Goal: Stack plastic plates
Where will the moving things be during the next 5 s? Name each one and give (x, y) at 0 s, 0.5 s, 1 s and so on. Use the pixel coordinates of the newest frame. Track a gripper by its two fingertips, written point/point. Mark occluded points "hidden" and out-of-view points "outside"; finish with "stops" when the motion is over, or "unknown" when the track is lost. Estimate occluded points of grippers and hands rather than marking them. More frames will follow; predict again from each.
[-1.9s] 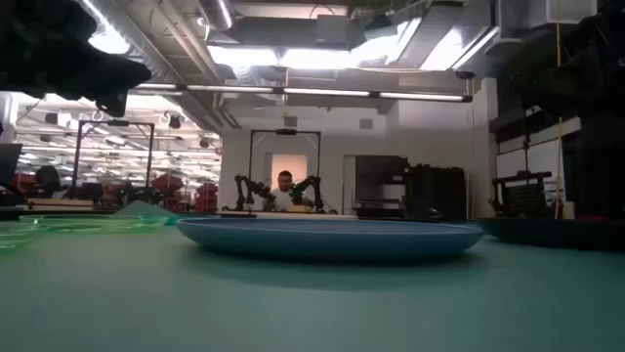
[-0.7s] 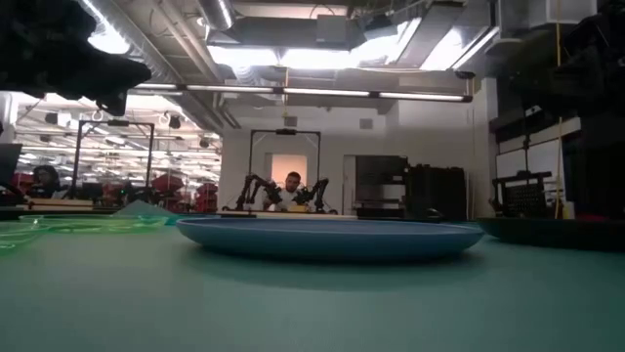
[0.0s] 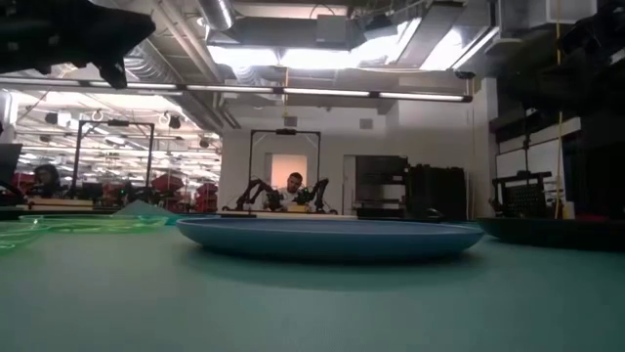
robot's left gripper: (154, 22)/(151, 18) (180, 31)/(178, 28) (239, 13)/(238, 9) (305, 27)/(305, 24) (416, 86)/(427, 72) (560, 122)/(601, 99) (603, 167)/outside (606, 181)/outside (609, 233)/outside outside outside
robot's right gripper: (507, 83)/(507, 83) (500, 87)/(499, 88) (498, 89)/(497, 89) (506, 85)/(506, 86) (509, 85)/(509, 85) (515, 84)/(515, 84) stops

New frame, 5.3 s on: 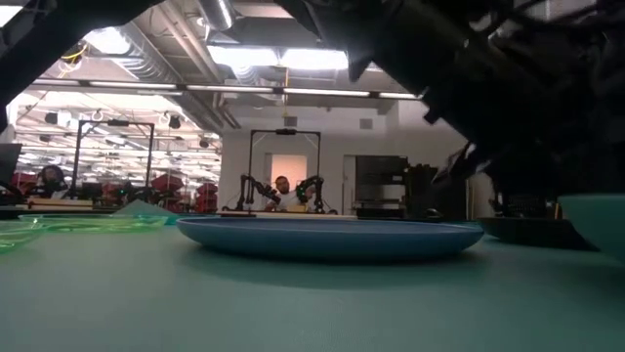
green plastic plate: (602, 225) (578, 117) (512, 91) (412, 144) (336, 190) (323, 203) (318, 207) (316, 212) stops
robot's left gripper: outside (574, 136)/(576, 135) (460, 93)/(461, 93) (348, 104)/(348, 103) (301, 161)/(301, 161) (286, 186)/(287, 186) (286, 187)/(291, 185) (297, 133)/(301, 128) (290, 117)/(292, 109) (289, 111)/(289, 103) (288, 113)/(289, 104)
robot's right gripper: (520, 83)/(520, 83) (521, 83)/(520, 83) (526, 79)/(526, 79) (522, 83)/(521, 83) (514, 85)/(514, 86) (517, 86)/(516, 86) (505, 93)/(503, 94) (508, 98)/(494, 114) (522, 120)/(510, 131) (591, 199)/(576, 200) (589, 249)/(577, 240)

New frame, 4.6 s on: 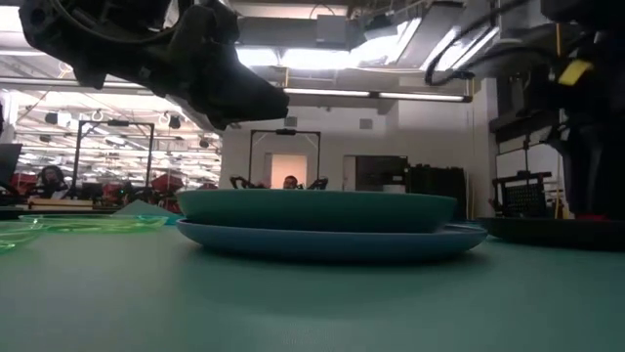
black plastic plate: (559, 233) (559, 233) (518, 196) (449, 151) (361, 133) (327, 156) hidden hidden hidden hidden hidden
robot's left gripper: (288, 113)/(289, 104) (288, 113)/(289, 104) (288, 110)/(287, 103) (281, 117)/(279, 109) (262, 73)/(259, 62) (263, 74)/(261, 64) (263, 74)/(261, 64) (264, 73)/(262, 62) (266, 80)/(264, 70) (273, 103)/(275, 98) (266, 126)/(267, 122)
robot's right gripper: (597, 215)/(582, 214) (588, 253)/(577, 245) (564, 213)/(563, 212) (473, 132)/(473, 132) (395, 106)/(395, 106) (374, 155)/(374, 155) (383, 131)/(367, 137) (414, 32)/(391, 48) (416, 90)/(398, 97) (383, 137)/(378, 137) (372, 173)/(379, 176)

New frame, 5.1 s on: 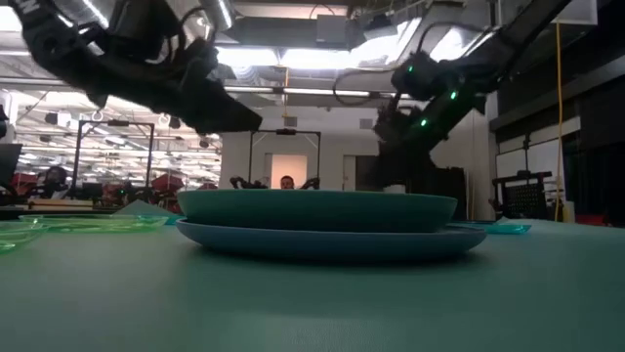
cream plastic plate: hidden hidden hidden hidden hidden hidden (335, 162) (330, 148) (335, 185) (336, 191) hidden
robot's left gripper: (260, 126)/(261, 121) (248, 139)/(250, 136) stops
robot's right gripper: (369, 182)/(378, 186) (347, 203)/(359, 209) (341, 215)/(353, 218) (344, 222)/(349, 223) (347, 222)/(347, 222) (355, 201)/(355, 201) (357, 164)/(357, 164) (336, 152)/(336, 152) (330, 178)/(330, 178) (321, 177)/(321, 177) (344, 168)/(343, 176)

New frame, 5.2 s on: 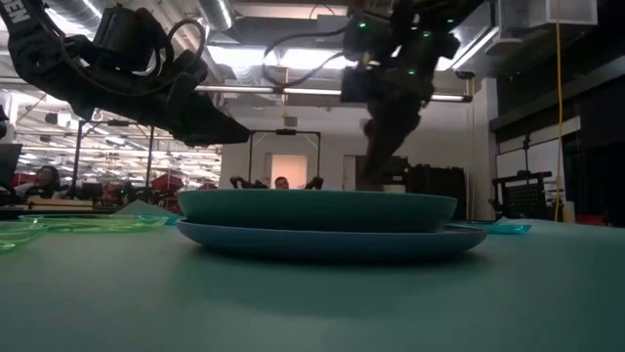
translucent blue plate: (486, 228) (486, 228) (486, 228) (487, 228) (486, 224) (472, 220) (438, 206) (395, 177) (348, 144) (337, 161) (335, 179)
robot's right gripper: (371, 164)/(369, 171) (426, 198)/(427, 202) (454, 216)/(460, 212) (456, 225)/(463, 218) (461, 233)/(462, 231) (460, 227)/(460, 226) (436, 196)/(436, 196) (399, 171)/(399, 171) (372, 109)/(372, 109) (383, 145)/(383, 145) (378, 148)/(368, 151)

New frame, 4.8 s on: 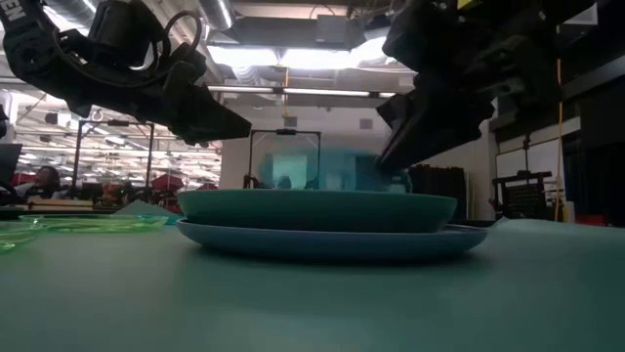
translucent blue plate: (193, 219) (193, 219) (193, 219) (193, 219) (193, 219) (193, 219) (202, 202) (246, 153) (290, 150) (315, 166) (330, 176)
robot's left gripper: (250, 133)/(251, 128) (249, 138)/(250, 133) (216, 179)/(219, 182) (198, 210)/(201, 215) (194, 221)/(197, 226) (192, 221)/(192, 221) (211, 197)/(211, 197) (246, 137)/(246, 137) (282, 125)/(282, 125) (322, 152)/(322, 152) (323, 156)/(322, 157)
robot's right gripper: (380, 162)/(376, 162) (379, 97)/(366, 105) (361, 133)/(356, 136) (360, 137)/(356, 138) (360, 138)/(356, 138) (360, 139)/(356, 139) (360, 136)/(357, 141) (377, 119)/(375, 127) (427, 90)/(420, 106) (466, 117)/(459, 129) (463, 122)/(457, 134)

